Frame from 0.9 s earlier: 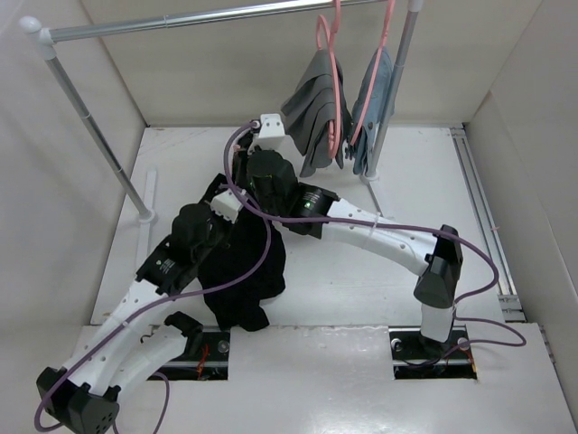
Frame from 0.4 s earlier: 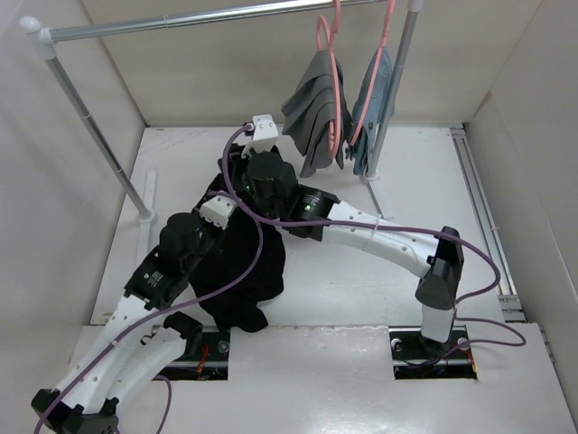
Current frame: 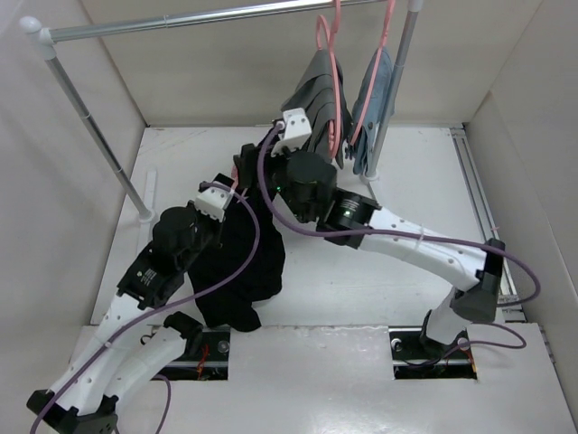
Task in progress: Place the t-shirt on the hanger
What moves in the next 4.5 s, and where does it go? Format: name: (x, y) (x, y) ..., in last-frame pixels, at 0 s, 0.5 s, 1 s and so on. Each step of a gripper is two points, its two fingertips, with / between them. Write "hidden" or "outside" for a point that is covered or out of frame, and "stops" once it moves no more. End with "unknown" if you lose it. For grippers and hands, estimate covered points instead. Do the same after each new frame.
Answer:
black t-shirt: (238, 246) (232, 209) (193, 155) (174, 152) (170, 145) (173, 146) (172, 152) (166, 151) (166, 149) (168, 146)
pink plastic hanger: (238, 185) (223, 151) (157, 94) (148, 60) (125, 53) (127, 57) (127, 60) (125, 65) stops
robot's left gripper: (221, 212)/(223, 214) (214, 191)/(217, 192) (147, 138)/(150, 139) (160, 110)/(163, 110) (137, 104)/(141, 104) (141, 107)/(145, 107) (129, 111)/(163, 110) (126, 166)/(179, 177) (194, 236)/(218, 269) (192, 246)/(214, 274)
robot's right gripper: (236, 154)/(271, 144) (262, 135)/(303, 118) (259, 145)/(298, 125) (263, 146)/(303, 124) (266, 149)/(306, 127) (269, 152)/(308, 130) (267, 156)/(305, 133) (273, 170)/(309, 144) (282, 215)/(313, 191) (324, 278)/(353, 266)

